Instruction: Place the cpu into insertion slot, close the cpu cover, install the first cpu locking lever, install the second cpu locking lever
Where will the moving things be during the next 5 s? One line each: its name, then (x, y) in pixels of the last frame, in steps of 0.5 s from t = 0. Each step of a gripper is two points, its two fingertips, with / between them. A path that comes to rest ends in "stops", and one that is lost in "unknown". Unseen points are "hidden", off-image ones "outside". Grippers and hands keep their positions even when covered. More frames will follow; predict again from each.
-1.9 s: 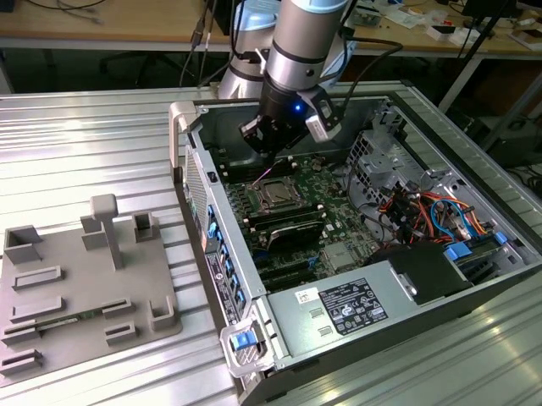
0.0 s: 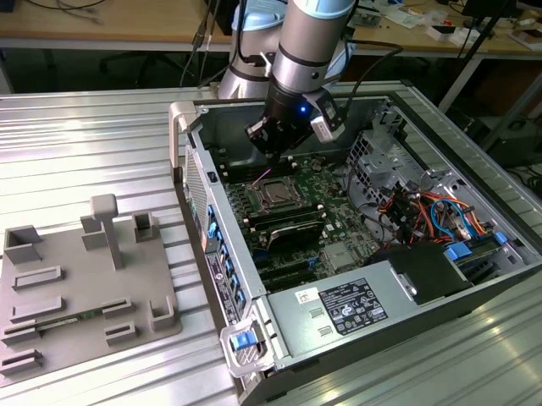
gripper: (274, 160)/(274, 160) (275, 161)/(275, 161) (277, 162)/(277, 162) (279, 164)/(279, 164) (279, 166)/(279, 166) stops

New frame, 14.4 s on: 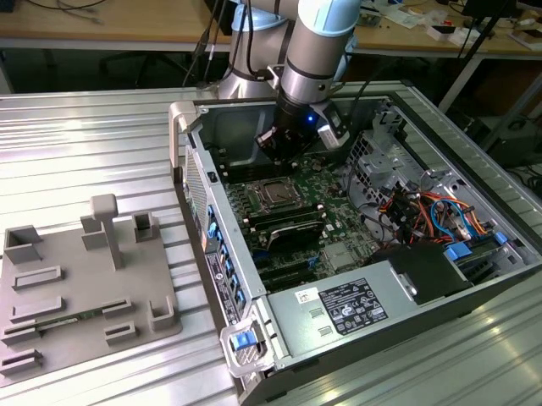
gripper: (282, 166)/(282, 166) (284, 168)/(283, 168) (284, 168)/(284, 168) (284, 168)/(284, 168) (284, 168)/(284, 168) (287, 168)/(287, 168) (288, 167)/(288, 167) (289, 166)/(289, 166) (292, 170)/(291, 171) (294, 174)/(293, 175) (296, 177)/(296, 178)

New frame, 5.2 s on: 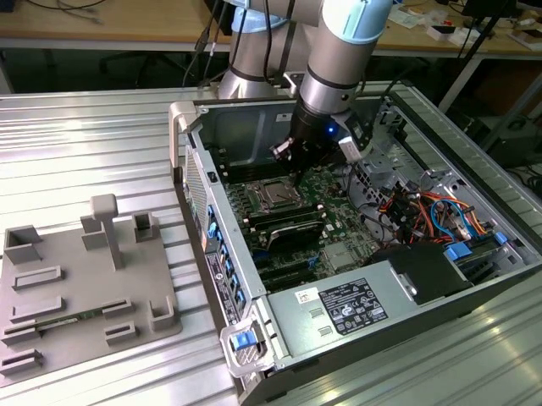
gripper: (297, 178)/(297, 179) (300, 178)/(300, 178) (302, 180)/(302, 180) (304, 183)/(304, 183) (306, 185)/(306, 185) (307, 187)/(306, 187) (307, 190)/(307, 190) stops

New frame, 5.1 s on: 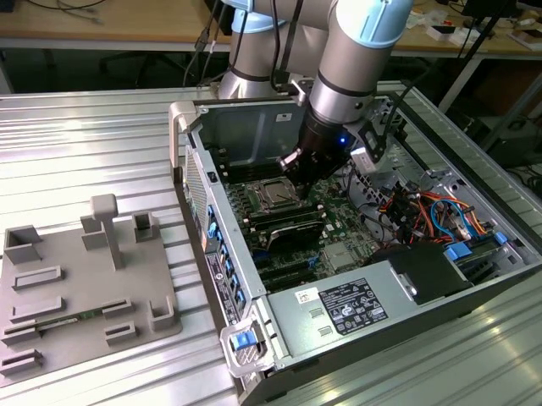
gripper: (304, 191)/(304, 191) (303, 192)/(302, 192) (297, 194)/(297, 194) (292, 195)/(291, 195) (290, 197)/(290, 197) (285, 198)/(284, 198) (281, 200)/(281, 200) (279, 202)/(278, 202) (276, 205)/(276, 205) (268, 206)/(267, 206) (267, 204)/(267, 205)

